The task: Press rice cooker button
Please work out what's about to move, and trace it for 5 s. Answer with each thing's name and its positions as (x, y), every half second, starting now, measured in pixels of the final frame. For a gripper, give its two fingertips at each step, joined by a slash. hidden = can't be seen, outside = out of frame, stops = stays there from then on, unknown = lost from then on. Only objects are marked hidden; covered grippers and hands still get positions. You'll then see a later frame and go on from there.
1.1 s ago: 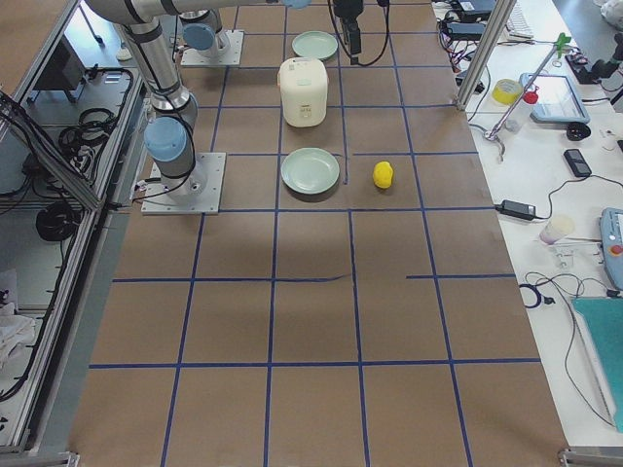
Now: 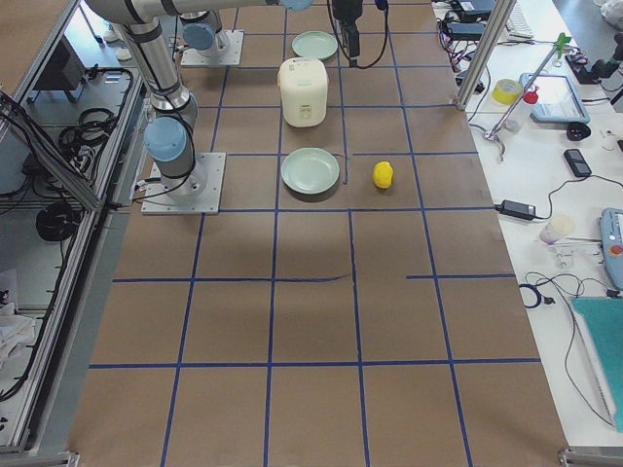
black robot gripper: (352, 66)/(354, 66) (349, 66)/(350, 66) (345, 66)/(347, 66) (341, 66)/(343, 66) (323, 64)/(325, 64) (304, 69)/(306, 69) (300, 77)/(301, 77) (300, 80)/(302, 80) stops

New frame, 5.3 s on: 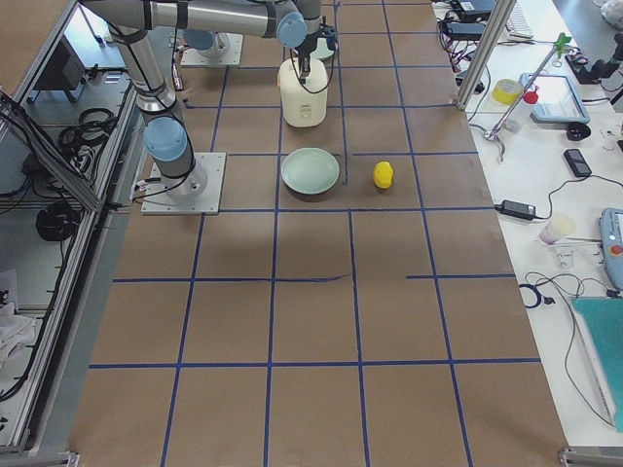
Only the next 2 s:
black robot gripper: (302, 83)/(304, 83) (302, 83)/(304, 83) (303, 82)/(305, 82) (308, 78)/(310, 78) (312, 75)/(314, 75)

